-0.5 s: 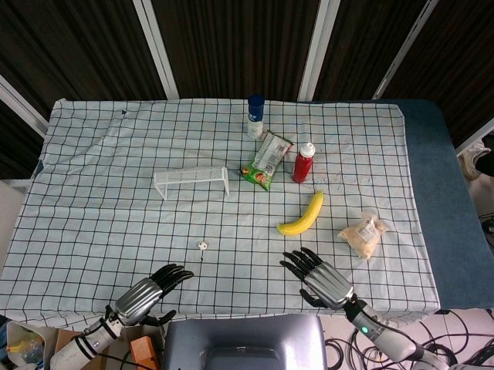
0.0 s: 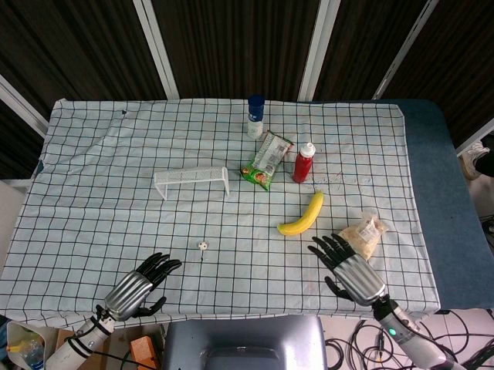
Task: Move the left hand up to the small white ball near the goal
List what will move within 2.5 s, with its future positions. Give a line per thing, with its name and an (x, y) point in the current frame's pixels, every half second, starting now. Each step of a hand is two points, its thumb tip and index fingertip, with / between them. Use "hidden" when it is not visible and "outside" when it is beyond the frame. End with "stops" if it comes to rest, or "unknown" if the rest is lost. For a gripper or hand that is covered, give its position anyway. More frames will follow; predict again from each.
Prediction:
small white soccer ball: (202, 246) (202, 246) (202, 246) (203, 242) (206, 226) hidden
left robot hand: (165, 298)/(182, 264) (194, 290)/(202, 260) (205, 266)/(210, 241) (200, 248)/(205, 230) (192, 239)/(199, 216) (176, 216)/(172, 180)
right robot hand: (326, 277)/(308, 247) (398, 267)/(391, 230) (399, 268)/(392, 230) (402, 269)/(396, 231) (403, 270)/(397, 232) (405, 273)/(399, 235)

